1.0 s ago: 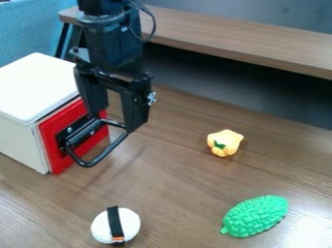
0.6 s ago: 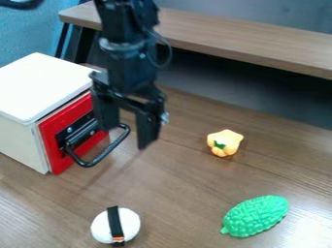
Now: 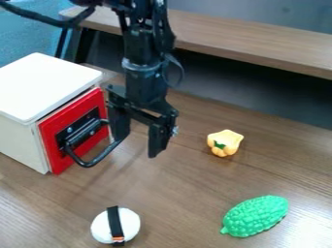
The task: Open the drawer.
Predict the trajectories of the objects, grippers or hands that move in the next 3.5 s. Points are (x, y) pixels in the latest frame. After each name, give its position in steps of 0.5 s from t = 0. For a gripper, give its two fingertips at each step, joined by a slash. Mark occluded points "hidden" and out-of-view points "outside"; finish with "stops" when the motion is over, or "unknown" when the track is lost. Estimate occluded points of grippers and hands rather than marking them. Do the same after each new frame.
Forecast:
red-fronted wooden drawer with black handle: (54, 120) (54, 120) (54, 120) (57, 121) (71, 126) (92, 136) (96, 139) (96, 140)
black robot gripper: (119, 139)/(153, 157) (110, 136)/(140, 155) (95, 141)/(126, 160) (97, 160)/(126, 178) (125, 169)/(153, 186) (150, 185)/(178, 207) (147, 181)/(178, 205) (137, 155)/(172, 177)

